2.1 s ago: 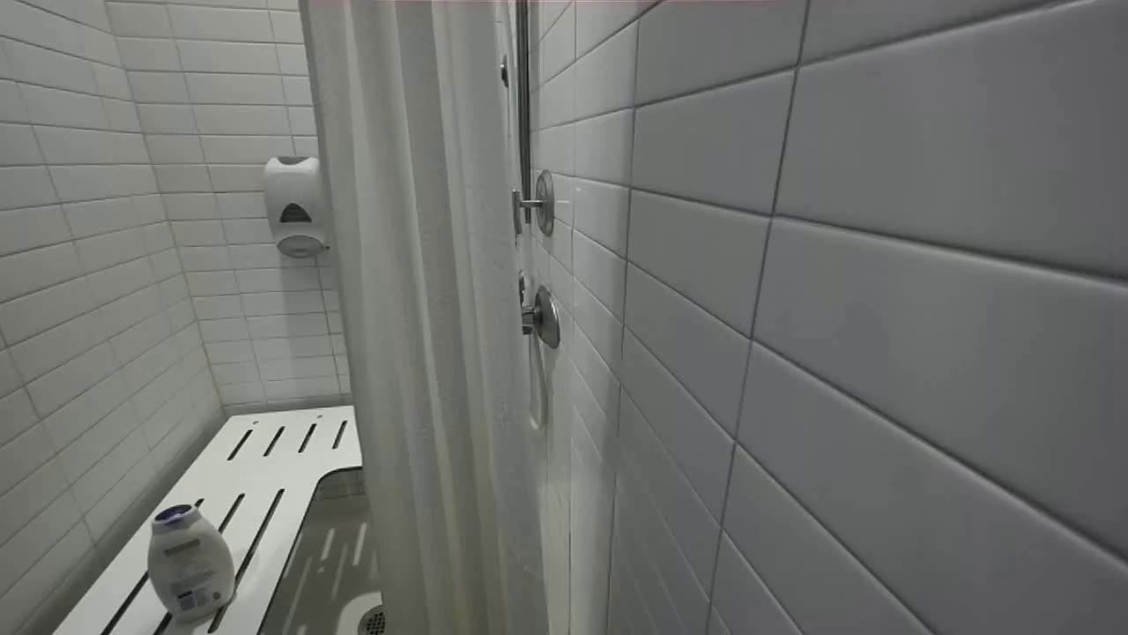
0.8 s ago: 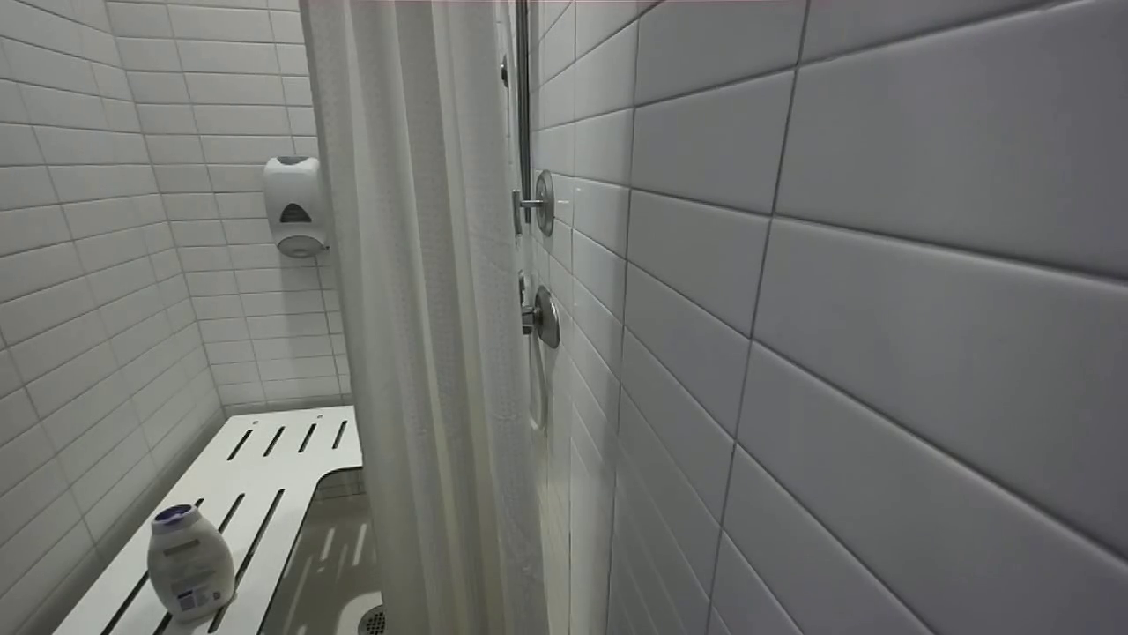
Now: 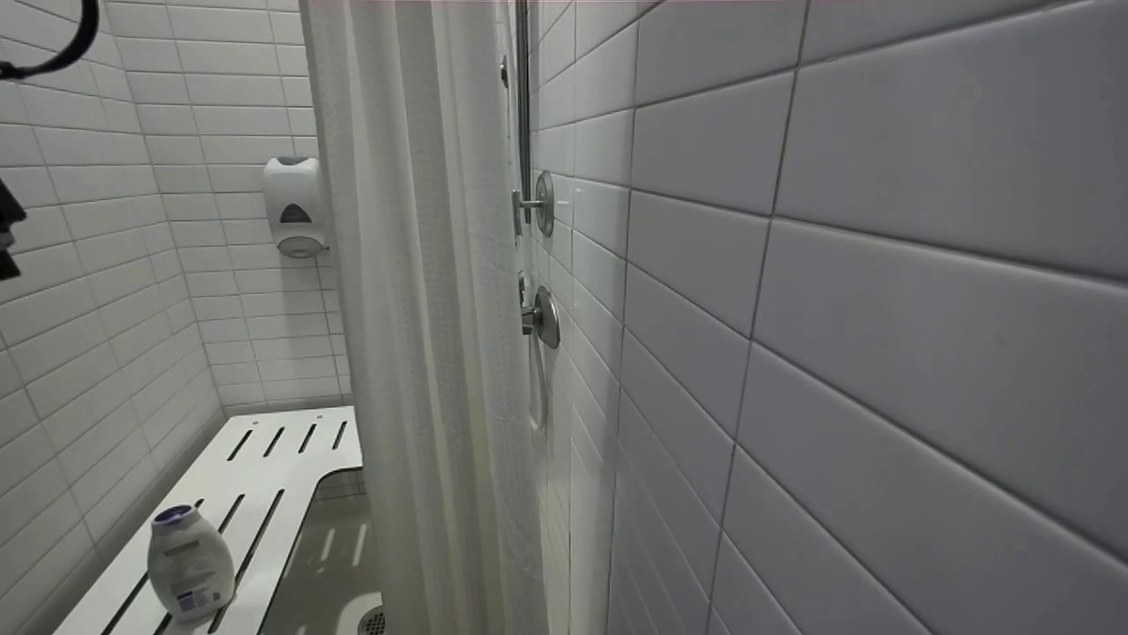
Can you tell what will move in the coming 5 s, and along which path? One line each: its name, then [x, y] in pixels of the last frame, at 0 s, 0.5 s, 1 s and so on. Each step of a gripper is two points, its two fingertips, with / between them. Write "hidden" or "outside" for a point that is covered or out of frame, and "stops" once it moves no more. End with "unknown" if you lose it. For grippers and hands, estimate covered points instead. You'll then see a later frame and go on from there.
black two-finger robot gripper: [0, 302]/[11, 275] [0, 321]/[72, 293] [0, 317]/[76, 291] [28, 341]/[130, 314] [78, 370]/[173, 344] [130, 399]/[215, 374] [181, 429]/[257, 404] [191, 458]/[261, 434] [189, 478]/[253, 454] [186, 498]/[245, 474] [183, 517]/[236, 494]

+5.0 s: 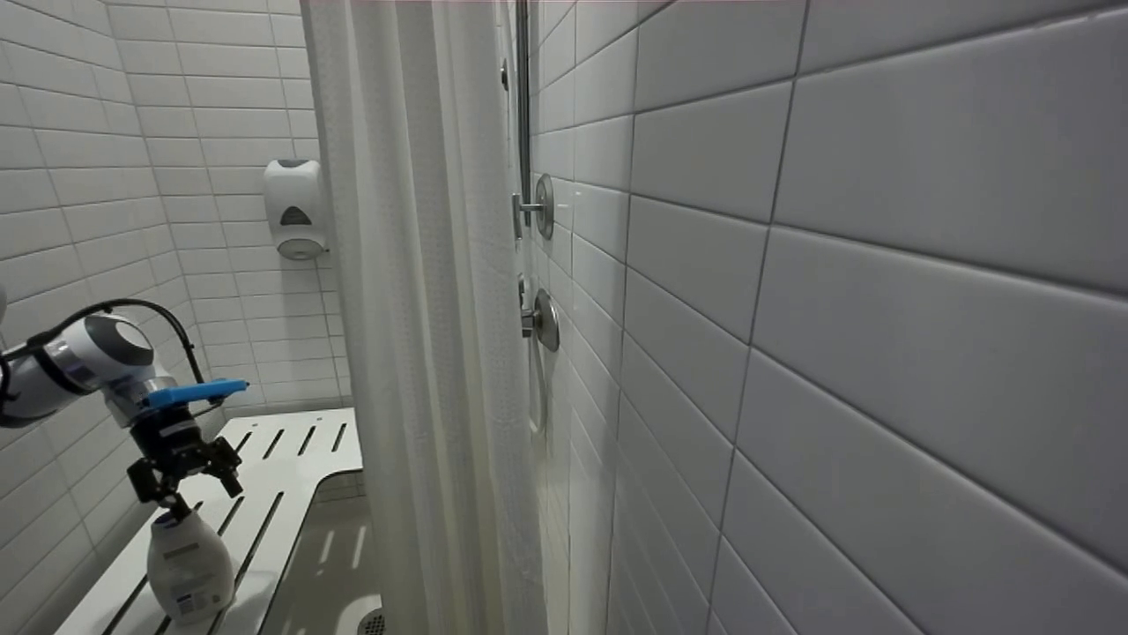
black two-finger robot gripper: [183, 517]/[236, 494] [185, 509]/[223, 486] [186, 502]/[210, 478] [180, 505]/[195, 478] [167, 515]/[178, 485] [174, 515]/[180, 483] [173, 518]/[180, 487] [171, 517]/[179, 486] [156, 525]/[167, 496] [162, 547]/[173, 516] [160, 543]/[169, 512]

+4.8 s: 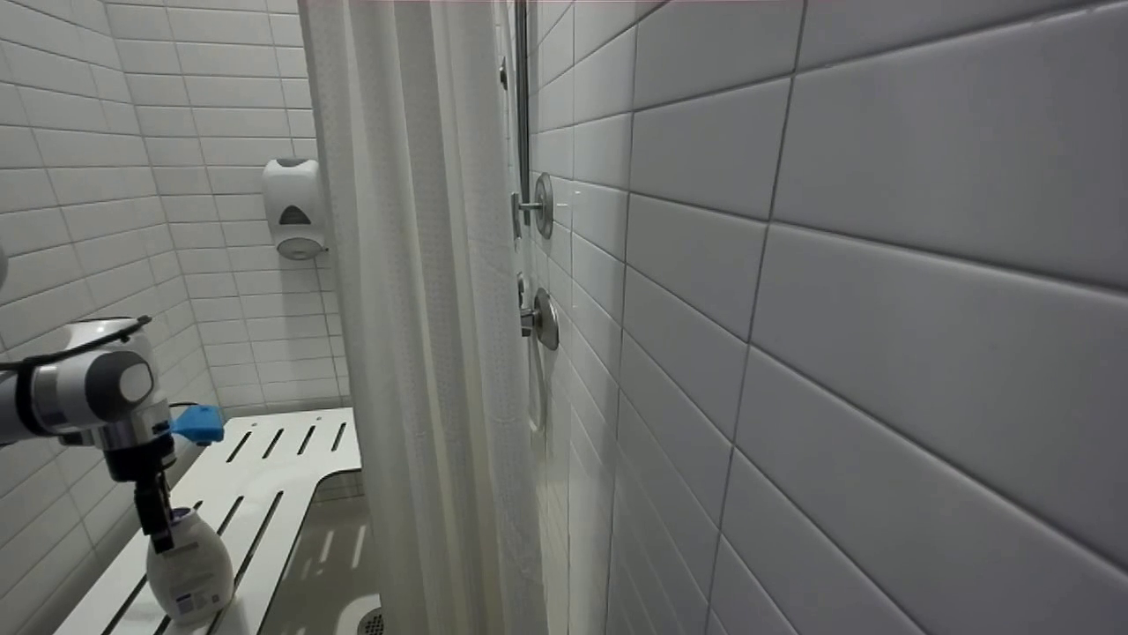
black two-finger robot gripper: [164, 549]/[173, 517] [154, 535]/[163, 504] [164, 504]/[168, 480] [169, 505]/[173, 479] [168, 515]/[175, 485] [169, 520]/[179, 489] [172, 530]/[184, 498] [176, 541]/[190, 510] [182, 546]/[195, 515] stops

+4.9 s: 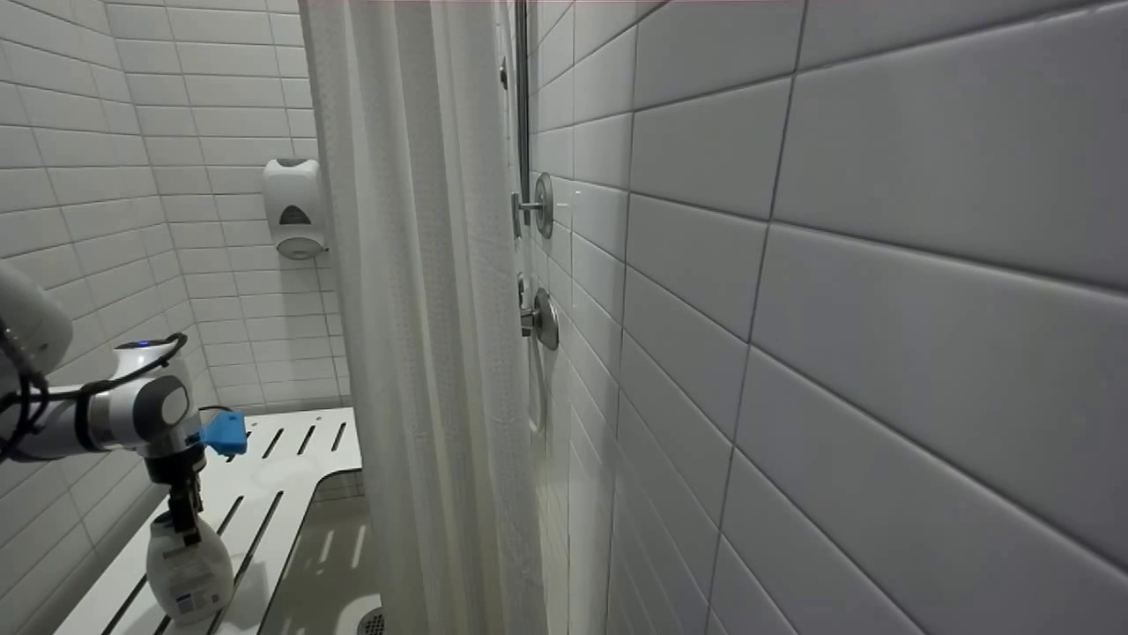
white plastic bottle with blue cap: [190, 564] [191, 564] [192, 563] [187, 567] [178, 566] [135, 521] [77, 472] [10, 470] [1, 482] [0, 469] hidden
black two-finger robot gripper: [192, 545]/[203, 513] [189, 552]/[199, 521] [190, 547]/[197, 529] [186, 546]/[194, 530] [175, 540]/[185, 526] [122, 501]/[139, 483] [56, 452]/[79, 435] [0, 444]/[3, 429] outside outside outside

